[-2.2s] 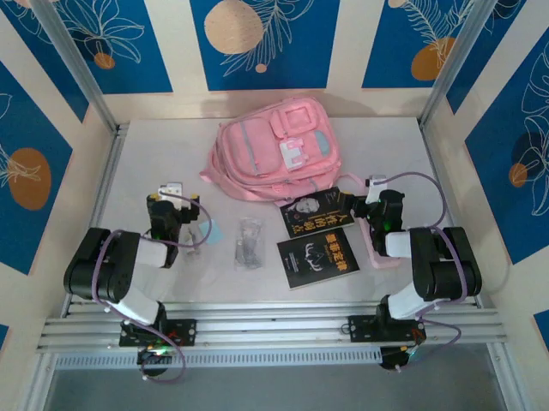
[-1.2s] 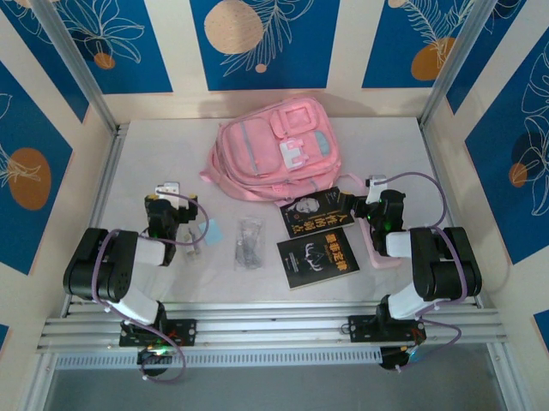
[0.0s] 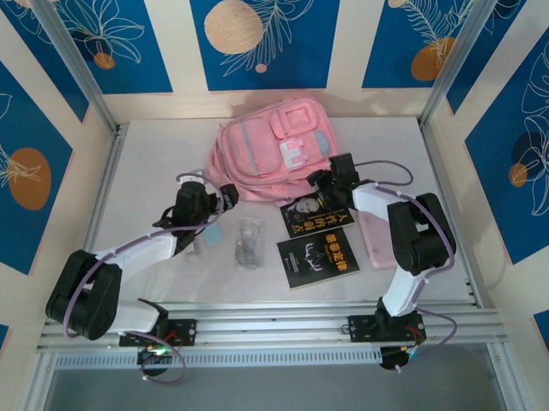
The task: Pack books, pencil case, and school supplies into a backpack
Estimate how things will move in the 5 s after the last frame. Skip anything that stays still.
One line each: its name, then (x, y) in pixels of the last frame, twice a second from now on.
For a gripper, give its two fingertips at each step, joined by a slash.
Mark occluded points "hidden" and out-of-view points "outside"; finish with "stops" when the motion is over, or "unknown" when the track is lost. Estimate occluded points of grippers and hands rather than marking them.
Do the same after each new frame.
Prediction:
pink backpack: (274, 151) (273, 149) (270, 144) (266, 140) (264, 140) (266, 141) (273, 145) (281, 150) (282, 151) (278, 149) (278, 150)
robot's left gripper: (205, 194)/(231, 185) (227, 200)/(249, 196) (255, 182)/(272, 182) (271, 190)/(285, 192) (278, 173)/(286, 174) (273, 183)/(274, 183) (257, 186)/(258, 187) (285, 189)/(286, 189) (277, 198)/(277, 198) (235, 184)/(236, 184) (282, 188)/(282, 188)
robot's right gripper: (318, 178)/(326, 194) (313, 180)/(314, 180) (307, 157)/(307, 158) (306, 153)/(306, 154) (303, 154)/(303, 155) (308, 159)/(308, 160) (311, 160)/(314, 164) (303, 164)/(313, 184) (291, 178)/(292, 179) (290, 161)/(291, 163) (308, 142)/(317, 155)

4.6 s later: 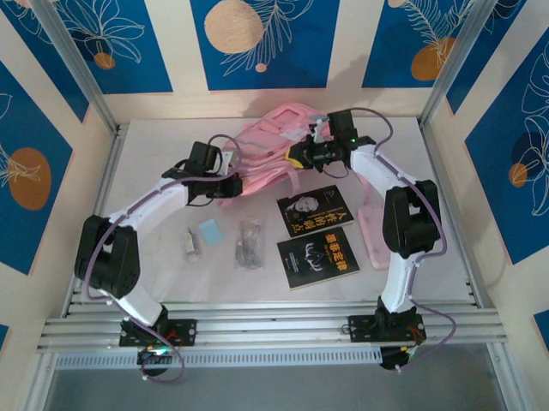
pink backpack: (277, 149) (278, 150) (278, 151) (278, 153) (281, 152) (269, 150) (269, 150) (268, 150) (267, 151) (263, 150) (252, 149)
robot's left gripper: (241, 186)/(241, 186) (290, 185)/(290, 185) (303, 181)/(304, 180) (297, 191)/(297, 191) (252, 185)/(252, 185) (250, 190)/(250, 190) (274, 194)/(275, 194) (287, 184)/(288, 184) (264, 191)/(265, 191) (222, 180)/(223, 180) (190, 178)/(207, 172)
robot's right gripper: (292, 154)/(293, 156) (315, 148)/(327, 166) (314, 174)/(323, 200) (303, 176)/(303, 176) (311, 167)/(312, 168) (309, 157)/(310, 158) (328, 155)/(340, 177) (303, 173)/(315, 194) (304, 175)/(305, 177) (302, 174)/(303, 177) (288, 167)/(290, 170)

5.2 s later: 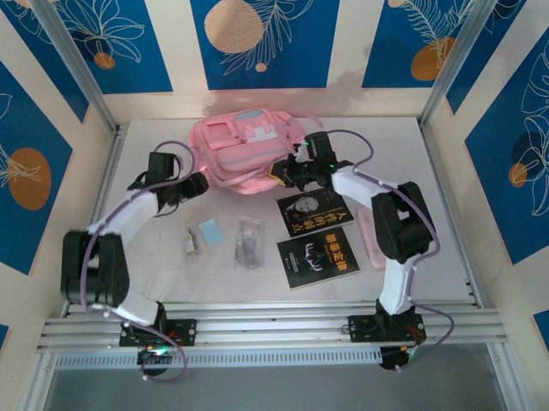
pink backpack: (246, 149) (243, 153) (244, 158) stops
black book with portrait: (316, 212) (316, 212) (316, 212) (315, 212) (314, 209) (308, 203) (308, 201) (308, 195) (298, 191) (295, 189) (286, 179)
robot's left gripper: (184, 191)/(203, 182) (211, 196)/(230, 190) (255, 192)/(275, 189) (292, 194)/(306, 195) (295, 202)/(307, 204) (293, 205)/(305, 207) (288, 191)/(305, 191) (266, 164)/(282, 159) (277, 168)/(288, 163) (282, 170)/(284, 169) (272, 165)/(273, 164)
robot's right gripper: (275, 169)/(277, 171) (256, 185)/(270, 194) (328, 196)/(344, 207) (345, 212)/(357, 227) (343, 203)/(351, 216) (338, 190)/(341, 196) (336, 184)/(336, 185) (334, 174)/(334, 174) (322, 167)/(322, 167) (318, 166)/(318, 166) (321, 163)/(340, 181)

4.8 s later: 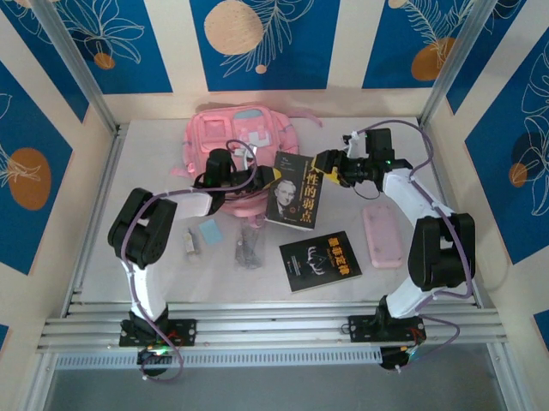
black book with portrait: (294, 191) (274, 162) (268, 161) (265, 160) (276, 159) (295, 160) (314, 161) (326, 162) (328, 166) stops
robot's left gripper: (280, 173)/(281, 172) (255, 150)/(256, 148) (245, 156)/(246, 154) (239, 156)/(240, 154) (247, 174)/(259, 164) (246, 162)/(265, 166) (238, 168)/(259, 182) (246, 179)/(266, 191) (251, 184)/(270, 200) (263, 188)/(263, 189) (262, 179)/(262, 179)
robot's right gripper: (318, 162)/(331, 171) (297, 182)/(312, 204) (275, 169)/(281, 193) (282, 168)/(283, 174) (304, 165)/(304, 167) (342, 162)/(343, 164) (350, 169)/(351, 171) (350, 170)/(351, 171) (350, 176)/(351, 178) (360, 176)/(361, 178) (365, 174)/(366, 176)

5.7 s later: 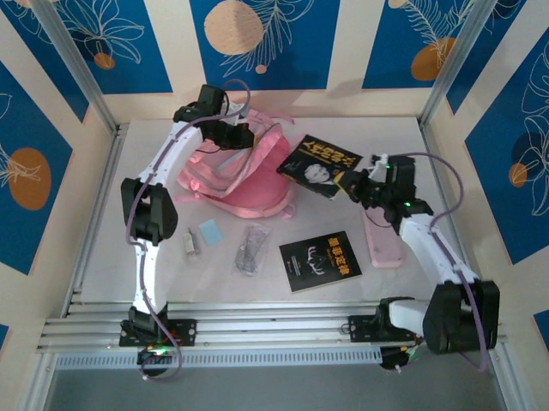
pink backpack: (238, 164) (239, 164) (238, 164) (232, 163) (224, 163) stops
black book with portrait: (320, 166) (260, 161) (236, 163) hidden hidden hidden hidden hidden hidden hidden hidden
black book with antlers: (320, 261) (320, 261) (320, 261) (320, 261) (320, 261) (316, 257) (311, 252) (305, 244) (304, 243) (307, 232) (287, 220)
robot's left gripper: (254, 143)/(255, 143) (258, 137)/(258, 137) (253, 136)/(253, 136) (248, 152)/(250, 152) (262, 174)/(277, 174) (289, 204)/(302, 205) (297, 229)/(308, 231) (299, 239)/(305, 240) (297, 239)/(307, 240) (266, 198)/(281, 191) (229, 178)/(242, 167)
robot's right gripper: (344, 175)/(346, 177) (278, 158)/(279, 160) (249, 153)/(255, 164) (306, 166)/(319, 181) (331, 247)/(349, 262) (331, 264)/(346, 282) (331, 260)/(342, 277) (325, 237)/(330, 245) (324, 237)/(324, 238) (315, 204)/(315, 204) (271, 160)/(271, 160)

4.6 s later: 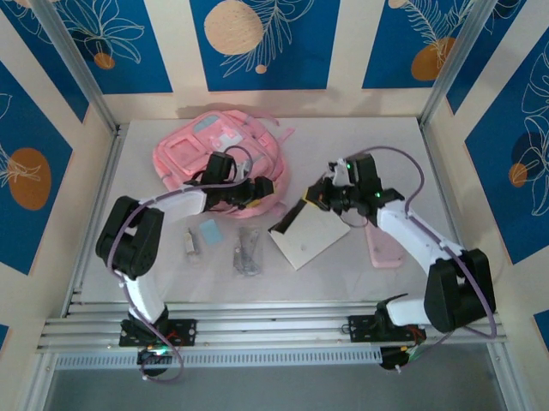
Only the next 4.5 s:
black book with antlers: (307, 229) (282, 217) (257, 205) (259, 205) (267, 201) (270, 199) (261, 172) (250, 156) (245, 153) (278, 143)
robot's left gripper: (261, 197)/(276, 189) (226, 179)/(239, 167) (223, 188)/(238, 177) (238, 200)/(249, 193) (249, 195)/(252, 193) (259, 189)/(260, 188) (251, 162)/(253, 160) (236, 152)/(237, 150) (231, 154)/(232, 152) (235, 173)/(247, 160)
robot's right gripper: (309, 192)/(310, 192) (265, 164)/(265, 164) (279, 200)/(279, 200) (279, 200)/(279, 200) (288, 197)/(290, 198) (286, 195)/(290, 197) (294, 173)/(315, 189) (262, 169)/(273, 189) (261, 161)/(264, 172) (296, 157)/(296, 159)

